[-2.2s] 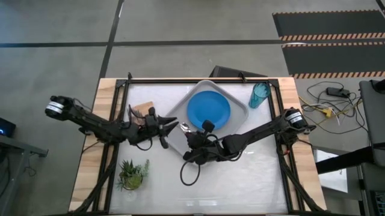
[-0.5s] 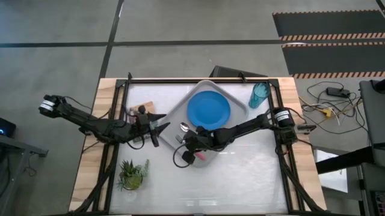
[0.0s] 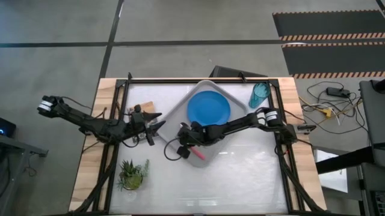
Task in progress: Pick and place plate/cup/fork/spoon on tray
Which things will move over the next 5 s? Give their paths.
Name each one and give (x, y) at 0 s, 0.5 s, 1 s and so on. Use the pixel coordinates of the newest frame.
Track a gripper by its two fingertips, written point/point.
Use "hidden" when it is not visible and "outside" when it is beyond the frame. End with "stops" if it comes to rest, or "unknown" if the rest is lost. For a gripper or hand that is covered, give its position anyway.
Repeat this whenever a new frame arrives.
robot's right gripper: (181, 139)/(181, 139) (182, 139)/(182, 139) (181, 137)/(181, 137) (187, 150)/(187, 150) (193, 151)/(193, 151) (199, 145)/(199, 145) (208, 135)/(209, 135) (212, 124)/(212, 124) (245, 99)/(245, 99) (252, 91)/(255, 90) (249, 92)/(256, 89)

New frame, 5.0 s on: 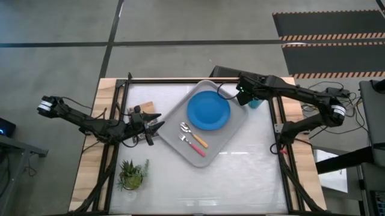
translucent teal cup: (259, 95) (259, 95) (257, 89) hidden hidden (192, 101) (183, 107) (178, 110) (175, 112) stops
robot's right gripper: (249, 92)/(256, 89) (251, 93)/(254, 92) (250, 87)/(251, 87) (231, 86)/(231, 86) (198, 95)/(198, 95) (179, 106)/(179, 106) (174, 111)/(174, 111) (172, 117)/(172, 117) (171, 119)/(172, 115) (179, 126)/(179, 122) (196, 150)/(196, 147)

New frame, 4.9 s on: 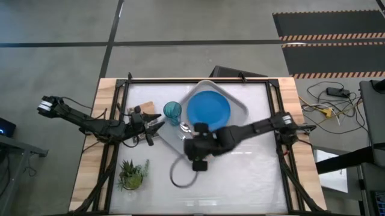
robot's left gripper: (161, 115)/(164, 121) (164, 121)/(165, 127) (161, 136)/(161, 136) (157, 134)/(157, 135) (154, 129)/(154, 129) (155, 129)/(155, 130) (157, 131)/(157, 132) (159, 134)/(160, 134) (161, 135)/(161, 136) (162, 137)/(163, 138) (163, 139)/(163, 139)
robot's right gripper: (191, 148)/(191, 144) (208, 157)/(208, 155) (227, 131)/(227, 131) (232, 133)/(232, 132) (236, 123)/(236, 123) (244, 121)/(244, 121) (246, 126)/(246, 126) (245, 130)/(245, 130) stops

